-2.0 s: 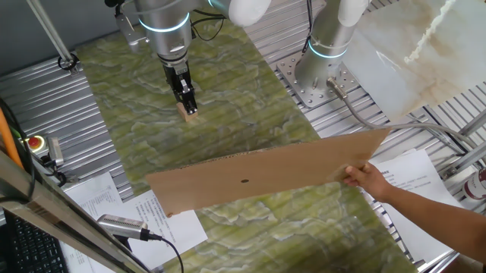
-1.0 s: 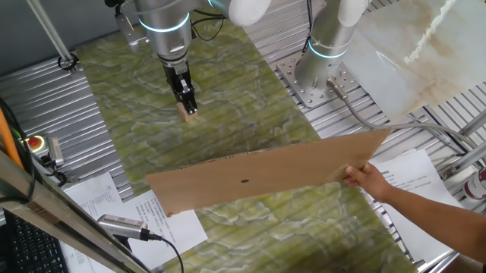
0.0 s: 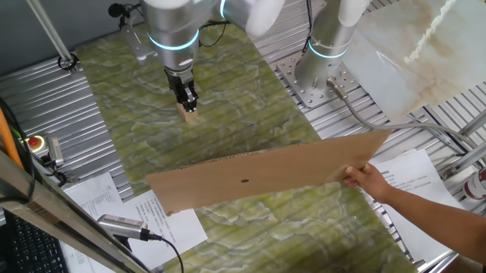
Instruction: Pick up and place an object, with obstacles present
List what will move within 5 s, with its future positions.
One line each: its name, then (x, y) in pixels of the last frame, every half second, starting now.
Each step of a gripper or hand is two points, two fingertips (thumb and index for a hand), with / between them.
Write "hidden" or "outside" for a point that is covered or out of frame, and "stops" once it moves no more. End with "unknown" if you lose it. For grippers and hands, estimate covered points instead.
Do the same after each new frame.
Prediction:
gripper: (188, 110)/(178, 94) (184, 104)/(182, 102) (183, 103)/(183, 103) (183, 103)/(183, 103) (184, 104)/(184, 104) (185, 105)/(185, 105) (185, 105)/(185, 105) (186, 107)/(186, 107) (187, 108)/(187, 108) stops

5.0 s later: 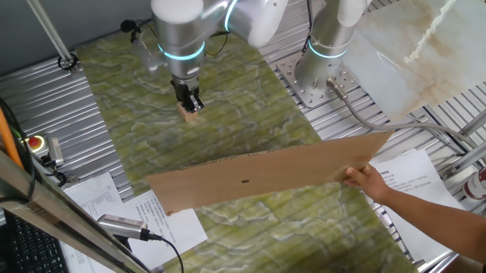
brown cardboard sheet: (264, 173) (264, 173) (264, 173) (253, 161) (240, 146) (226, 131) (228, 133) (229, 135) stops
human hand: (349, 171)/(358, 163) (349, 171)/(358, 163) (349, 171)/(358, 163) (337, 156)/(345, 148) (322, 138)/(329, 130) (308, 120)/(313, 111) (307, 121)/(313, 112) stops
gripper: (188, 111)/(188, 111) (188, 105)/(188, 105) (190, 106)/(185, 101) (193, 110)/(182, 100) (193, 114)/(178, 99) (194, 116)/(179, 100) (194, 115)/(180, 100) (191, 115)/(181, 103) stops

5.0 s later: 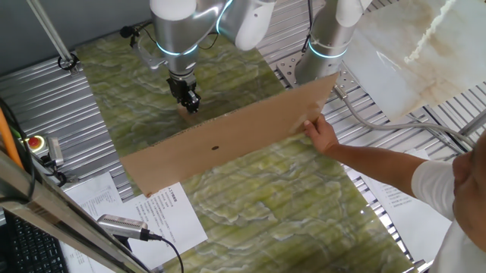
small wooden block: (188, 111) (185, 108) (183, 104) (181, 100) (178, 100) (177, 101) (175, 102) (173, 101) (169, 100) (164, 108) (163, 121)
gripper: (190, 113)/(181, 104) (189, 112)/(180, 103) (184, 103)/(175, 94) (182, 102)/(172, 92) (180, 99)/(170, 90) (178, 101)/(168, 91) (177, 101)/(166, 91) (177, 101)/(165, 92) (176, 97)/(161, 87) (170, 103)/(154, 93) (167, 117)/(151, 106)

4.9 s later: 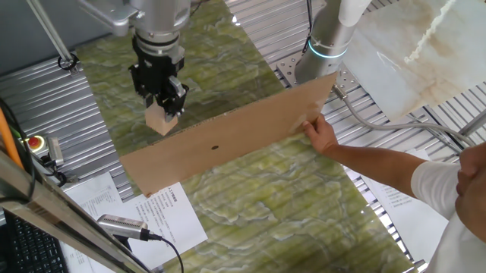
small wooden block: (162, 119) (170, 131) (183, 143) (193, 152) (198, 154) (199, 158) (198, 165) (198, 171) (199, 176) stops
gripper: (167, 116)/(151, 106) (174, 128)/(160, 117) (185, 140)/(173, 127) (195, 150)/(184, 136) (199, 155)/(189, 141) (200, 162)/(190, 148) (198, 168)/(189, 154) (198, 173)/(190, 159) (200, 177)/(192, 163) (201, 182)/(193, 169) (201, 183)/(193, 169)

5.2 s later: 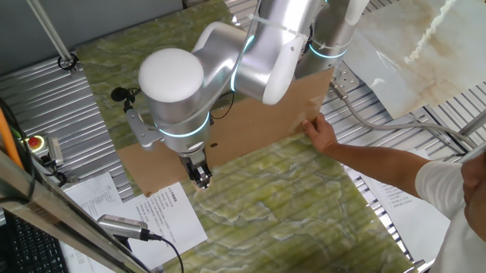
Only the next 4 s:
small wooden block: (200, 180) (199, 182) (185, 184) stops
brown cardboard sheet: (227, 133) (228, 133) (227, 132) (225, 128) (236, 125) (256, 121) (309, 135) (370, 196) (383, 223)
human hand: (305, 122)/(314, 113) (305, 122)/(314, 113) (305, 122)/(314, 113) (300, 126)/(311, 114) (312, 134)/(323, 123) (335, 147)/(345, 136) (393, 185)/(401, 172) outside outside
gripper: (201, 182)/(193, 169) (201, 183)/(192, 170) (202, 184)/(191, 168) (201, 192)/(183, 163) (200, 189)/(185, 165) (197, 183)/(189, 171) (183, 173)/(183, 173) (168, 162)/(168, 162) (154, 146)/(154, 146)

